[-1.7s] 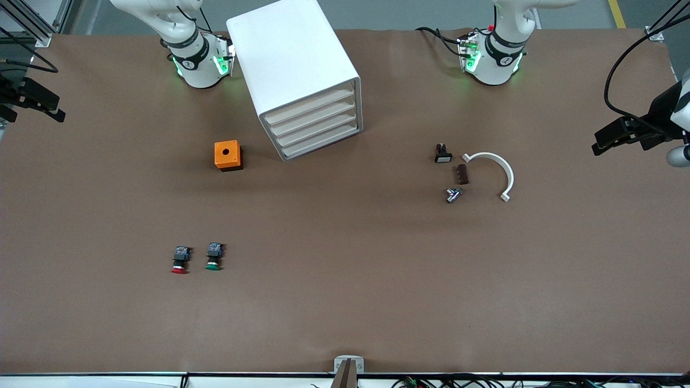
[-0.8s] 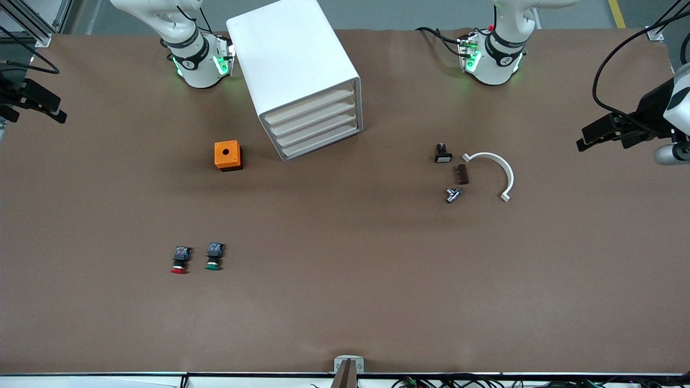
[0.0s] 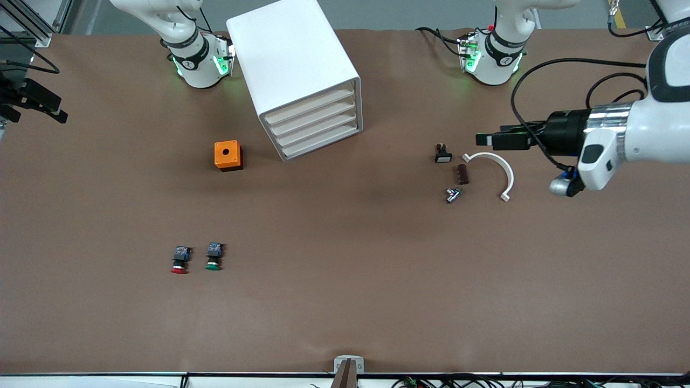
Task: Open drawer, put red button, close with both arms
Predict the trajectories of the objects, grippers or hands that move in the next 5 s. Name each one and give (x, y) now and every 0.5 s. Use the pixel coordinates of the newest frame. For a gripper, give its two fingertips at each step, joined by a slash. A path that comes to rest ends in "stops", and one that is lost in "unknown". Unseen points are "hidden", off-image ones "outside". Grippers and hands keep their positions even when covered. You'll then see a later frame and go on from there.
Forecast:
red push button: (180, 260) (180, 260) (180, 260) (180, 260) (180, 260) (180, 260) (180, 260) (180, 260) (180, 260) (175, 254) (181, 238)
robot's left gripper: (476, 139)/(498, 131) (402, 135)/(430, 119) (374, 158)/(396, 131) (359, 166)/(372, 136) (350, 160)/(354, 133) (341, 146)/(342, 122) (339, 141)/(338, 123) (334, 124)/(333, 114) (332, 117)/(331, 109) (329, 107)/(328, 101) (327, 99)/(327, 97)
robot's right gripper: (20, 119)/(64, 120) (31, 128)/(74, 129) (64, 176)/(102, 177) (108, 220)/(139, 222) (148, 240)/(177, 242) (158, 244)/(185, 248) (169, 246)/(195, 251) (171, 248)/(196, 253) (174, 253)/(191, 256) (177, 250)/(189, 252) (160, 225)/(173, 230)

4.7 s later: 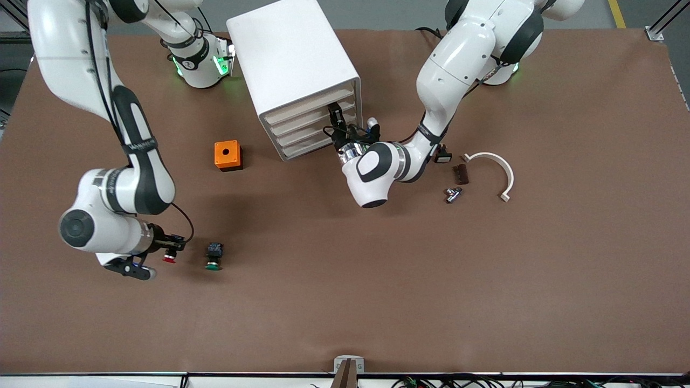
red push button: (171, 249) (189, 228) (207, 207) (224, 186) (262, 168) (302, 151) (330, 139) (340, 140) stops
white cabinet drawer: (296, 71) (302, 85) (308, 98) (314, 111) (317, 118) (320, 125) stops
robot's left gripper: (327, 101)/(327, 97) (328, 100)/(328, 98) (333, 107)/(333, 105) (344, 126)/(344, 124) (357, 145)/(357, 143) (358, 155)/(361, 142) (360, 178)/(373, 153) (374, 196)/(393, 170) (380, 213)/(402, 190) (375, 218)/(402, 200) (361, 218)/(389, 202)
robot's right gripper: (170, 241)/(182, 244) (169, 211)/(181, 218) (197, 188)/(208, 198) (232, 173)/(241, 184) (280, 155)/(289, 166) (322, 138)/(329, 149) (335, 132)/(340, 143) (344, 134)/(349, 144) (347, 127)/(355, 145) (315, 132)/(336, 156) (220, 171)/(252, 188)

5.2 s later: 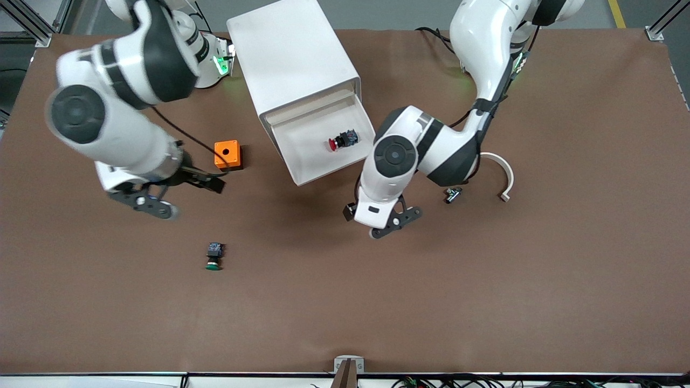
white cabinet drawer: (321, 129) (320, 126) (318, 123) (311, 106) (304, 87) (298, 74) stops
robot's left gripper: (354, 215)/(383, 200) (336, 196)/(365, 185) (319, 175)/(347, 165) (309, 160)/(337, 150) (300, 147)/(326, 135) (297, 136)/(322, 123) (296, 137)/(321, 123) (310, 154)/(337, 138) (393, 143)/(428, 131) (519, 132)/(557, 128) (564, 133)/(604, 130)
robot's right gripper: (182, 175)/(217, 188) (91, 175)/(131, 180) (81, 170)/(121, 175) (56, 167)/(97, 170) (47, 165)/(89, 169) (38, 164)/(80, 169) (38, 163)/(79, 168) (28, 152)/(69, 158) (18, 145)/(61, 149) (17, 143)/(62, 144) (24, 132)/(68, 132)

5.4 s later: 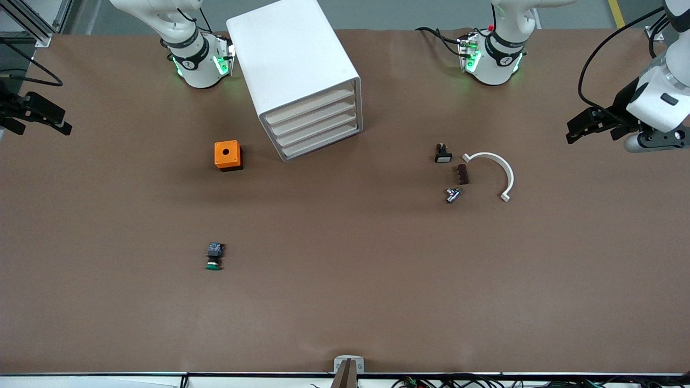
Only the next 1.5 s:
robot's left gripper: (570, 141)/(610, 137) (591, 137)/(636, 133) (593, 136)/(638, 133) (591, 142)/(636, 138)

